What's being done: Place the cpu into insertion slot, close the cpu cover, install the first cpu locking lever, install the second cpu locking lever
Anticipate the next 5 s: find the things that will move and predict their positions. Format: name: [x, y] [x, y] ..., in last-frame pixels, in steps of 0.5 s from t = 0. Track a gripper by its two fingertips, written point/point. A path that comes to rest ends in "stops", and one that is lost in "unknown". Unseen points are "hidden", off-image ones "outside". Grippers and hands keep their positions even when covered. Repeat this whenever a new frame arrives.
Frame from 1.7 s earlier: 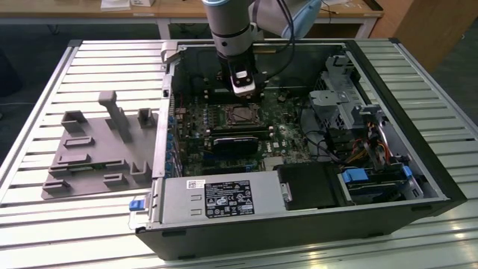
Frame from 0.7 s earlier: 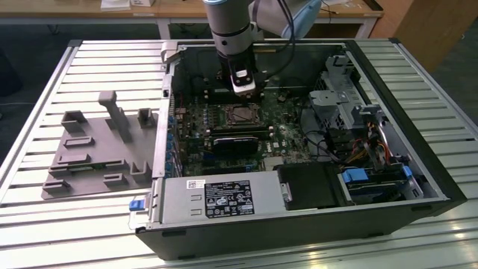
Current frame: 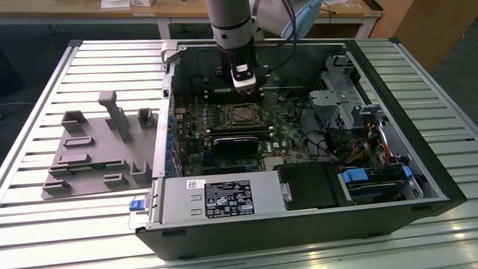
gripper: [246, 101]/[246, 101] [246, 99]/[246, 99] [247, 99]/[246, 99] [246, 99]/[246, 99] [244, 100]/[244, 100] [245, 101]/[244, 101] [245, 104]/[245, 104] [246, 107]/[245, 107] [246, 109]/[246, 109] stops

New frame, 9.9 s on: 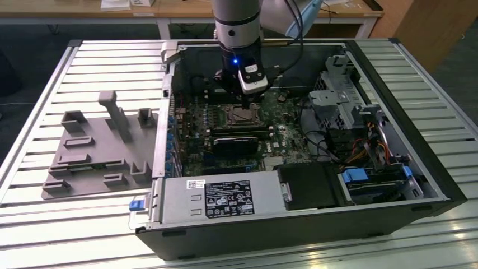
gripper: [247, 110]/[246, 110] [247, 111]/[247, 111] [247, 113]/[247, 113] [248, 116]/[248, 116] [248, 119]/[248, 119] [248, 120]/[248, 120] [246, 121]/[246, 121] [244, 121]/[244, 121] [243, 122]/[243, 122] [240, 123]/[240, 123] [238, 123]/[238, 123]

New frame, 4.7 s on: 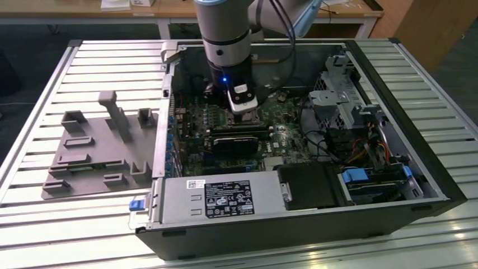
gripper: [239, 123]/[239, 123] [238, 123]/[238, 123] [237, 124]/[236, 124] [236, 125]/[236, 125] [235, 125]/[235, 125] [234, 127]/[234, 127] [234, 127]/[234, 127] stops

